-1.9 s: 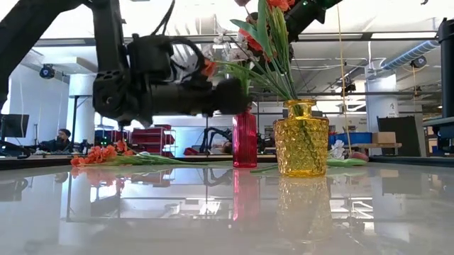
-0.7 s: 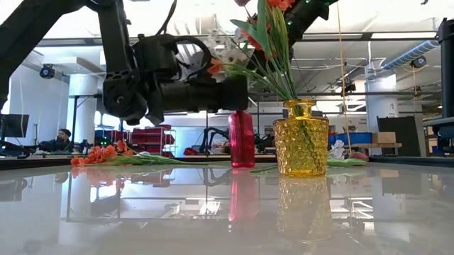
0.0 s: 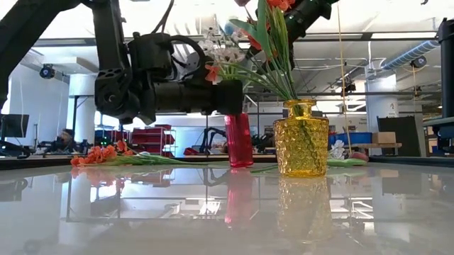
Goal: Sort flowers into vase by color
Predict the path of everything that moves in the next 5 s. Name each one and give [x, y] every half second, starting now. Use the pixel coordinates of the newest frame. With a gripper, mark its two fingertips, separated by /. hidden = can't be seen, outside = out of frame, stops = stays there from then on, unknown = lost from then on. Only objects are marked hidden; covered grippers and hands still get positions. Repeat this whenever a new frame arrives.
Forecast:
white flower bunch: [226, 69] [228, 69] [232, 69] [236, 69] stops
robot's left gripper: [240, 98]/[240, 98] [239, 98]/[242, 98] [236, 99]/[245, 98] [232, 102]/[245, 100] [218, 104]/[232, 103] [194, 102]/[204, 95] [177, 121]/[185, 112] [120, 127]/[115, 130] [142, 134]/[137, 136] [149, 157]/[143, 161] [154, 155]/[148, 160]
robot's right gripper: [246, 57]/[255, 73] [247, 47]/[258, 65] [249, 41]/[259, 60] [251, 31]/[262, 52] [264, 19]/[274, 41] [306, 64]/[320, 72] [321, 84]/[336, 90] [317, 83]/[331, 90] [316, 84]/[330, 91] [317, 86]/[331, 93] [317, 89]/[331, 95]

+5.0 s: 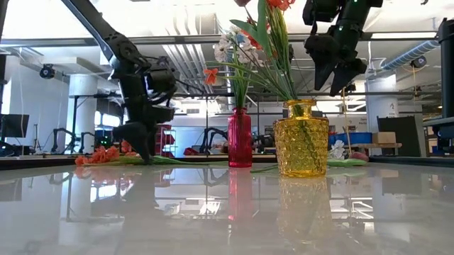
orange-red flower bunch: [124, 157] [125, 157] [125, 152] [125, 122] [146, 50] [166, 10] hidden hidden hidden hidden hidden
robot's left gripper: [154, 155]/[148, 160] [157, 163]/[152, 167] [155, 162]/[154, 162] [166, 107]/[166, 107] [166, 11]/[166, 11] outside outside outside outside outside outside
robot's right gripper: [317, 89]/[331, 95] [317, 89]/[330, 95] [315, 89]/[329, 95] [315, 89]/[328, 95] [304, 74]/[316, 82] outside/[296, 7] outside outside outside outside outside

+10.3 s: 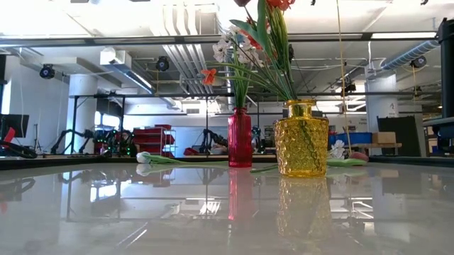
orange-red flower bunch: hidden hidden hidden hidden [317, 4] [320, 15] [318, 20] [314, 22] [315, 30] [319, 41] [323, 53]
robot's right gripper: outside outside outside outside outside outside outside [307, 13]/[307, 14] [307, 12]/[306, 21] [314, 34]/[311, 51] [322, 48]/[317, 67]

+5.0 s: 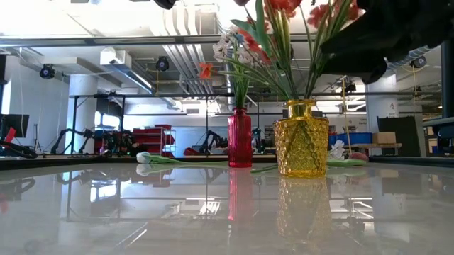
white tulip: [167, 160] [167, 160] [167, 160] [167, 160] [167, 160] [167, 160] [167, 160] [167, 160] [167, 160] [163, 149] [157, 122]
robot's left gripper: outside outside outside outside outside [181, 18]/[183, 15] [166, 105]/[164, 105] [177, 149]/[173, 152] [183, 159]/[181, 161] [177, 164]/[177, 164] [179, 123]/[179, 123]
robot's right gripper: [322, 48]/[317, 67] [328, 48]/[319, 68] [360, 41]/[344, 74] [436, 49]/[418, 94] outside/[444, 65] outside [451, 37]/[445, 81] [366, 27]/[360, 63] [349, 12]/[340, 46] outside/[333, 24] [350, 13]/[343, 39]

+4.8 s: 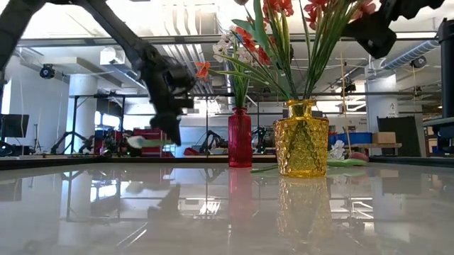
white tulip: [160, 143] [153, 89] [144, 35] [128, 5] [131, 1] hidden hidden hidden hidden hidden hidden
robot's left gripper: [180, 144]/[180, 144] [175, 84]/[175, 84] [170, 15]/[170, 15] outside outside outside outside outside outside outside outside
robot's right gripper: [345, 2]/[337, 32] [359, 15]/[353, 37] [373, 17]/[365, 32] [345, 3]/[341, 1] outside outside outside outside outside outside outside

